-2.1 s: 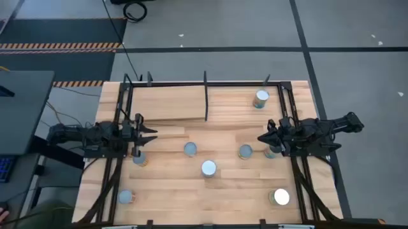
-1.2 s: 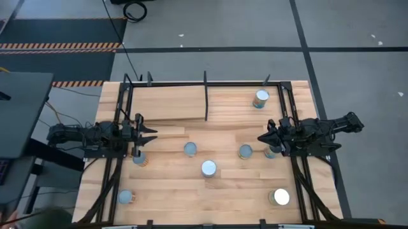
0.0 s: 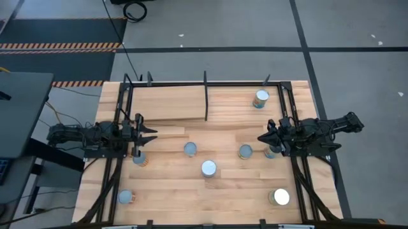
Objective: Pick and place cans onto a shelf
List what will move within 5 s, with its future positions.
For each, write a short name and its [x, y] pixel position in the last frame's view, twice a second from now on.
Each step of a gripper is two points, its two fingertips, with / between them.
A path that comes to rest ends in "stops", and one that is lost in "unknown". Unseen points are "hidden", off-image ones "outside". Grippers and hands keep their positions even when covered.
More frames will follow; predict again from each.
robot's right gripper: [258, 139]/[257, 138] [258, 139]/[257, 138] [257, 136]/[257, 135] [264, 126]/[264, 125] [229, 144]/[229, 142] [210, 175]/[207, 160] [209, 180]/[200, 164] [213, 177]/[204, 163] [208, 172]/[204, 158] [183, 120]/[190, 107] [186, 110]/[195, 100]

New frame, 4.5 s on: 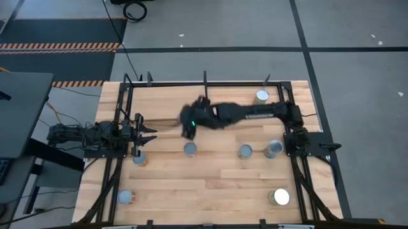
tall can with blue label: hidden hidden hidden hidden hidden hidden [196, 126] [201, 130] [208, 134] [214, 138] [212, 144]
robot's right gripper: [183, 120]/[190, 107] [186, 110]/[195, 100] [185, 105]/[197, 100] [183, 118]/[196, 114] [186, 113]/[199, 109] [187, 111]/[200, 106] [186, 109]/[200, 105] [185, 124]/[195, 114] [221, 142]/[210, 133] [224, 145]/[210, 142] [218, 156]/[205, 152]

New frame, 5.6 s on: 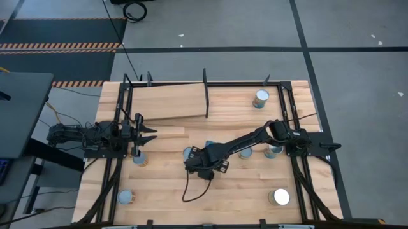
tall can with blue label: [208, 149] [189, 137] hidden [185, 96] [181, 101] [177, 100] [174, 100] [174, 103] [174, 105] [173, 103] [172, 100]
robot's right gripper: [212, 163]/[201, 157] [185, 145]/[180, 132] [171, 98]/[180, 88] [179, 95]/[191, 90] [176, 100]/[187, 94] [168, 99]/[179, 92] [165, 100]/[173, 92] [164, 101]/[174, 90] [170, 104]/[174, 89] [182, 113]/[182, 102] [171, 118]/[173, 108]

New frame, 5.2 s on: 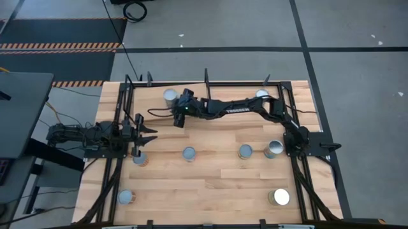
tall can with blue label: [171, 99] [171, 99] [171, 99] [171, 99] [171, 98] [174, 95] [178, 92] stops
robot's right gripper: [171, 111]/[175, 102] [168, 100]/[169, 90] [168, 100]/[169, 89] [168, 105]/[168, 95] [169, 105]/[169, 95] [174, 102]/[175, 91] [177, 98]/[179, 87] [177, 100]/[178, 88] [230, 140]/[233, 127] [275, 194]/[283, 181] [278, 205]/[288, 190]

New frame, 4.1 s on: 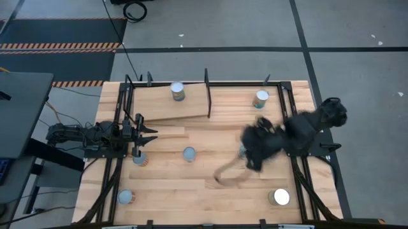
tall can with green label: [279, 197] hidden hidden hidden hidden [270, 188] hidden hidden [191, 135] stops
robot's left gripper: [158, 132]/[157, 137] [158, 132]/[157, 137] [158, 132]/[157, 137] [158, 132]/[157, 137] [158, 132]/[157, 137] [158, 132]/[157, 137] [158, 132]/[157, 137] [158, 132]/[157, 137] [157, 132]/[156, 137] [158, 127]/[158, 138] [166, 127]/[167, 138]
robot's right gripper: [242, 153]/[245, 141] [277, 200]/[286, 185] [278, 204]/[288, 189] [276, 204]/[285, 189] [277, 204]/[286, 190] [267, 194]/[273, 181] [228, 154]/[227, 140] [202, 138]/[199, 125] [196, 142]/[193, 128] [196, 142]/[193, 127] [216, 143]/[215, 126]

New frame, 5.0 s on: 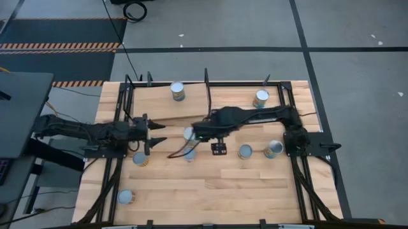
tall can with green label: [191, 135] [191, 135] [191, 135] [192, 134] [192, 132] [184, 117] [175, 106] [177, 104] stops
robot's left gripper: [166, 127]/[167, 138] [181, 121]/[183, 134] [189, 126]/[189, 140] [192, 126]/[192, 140] [193, 124]/[194, 136] [173, 101]/[180, 111] [172, 98]/[180, 107] [173, 96]/[181, 105] [174, 96]/[182, 104] [175, 95]/[184, 104] [176, 93]/[186, 104]
robot's right gripper: [216, 143]/[215, 126] [220, 148]/[222, 131] [223, 150]/[225, 135] [220, 153]/[222, 138] [219, 153]/[222, 138] [217, 152]/[220, 136] [216, 149]/[218, 133] stops

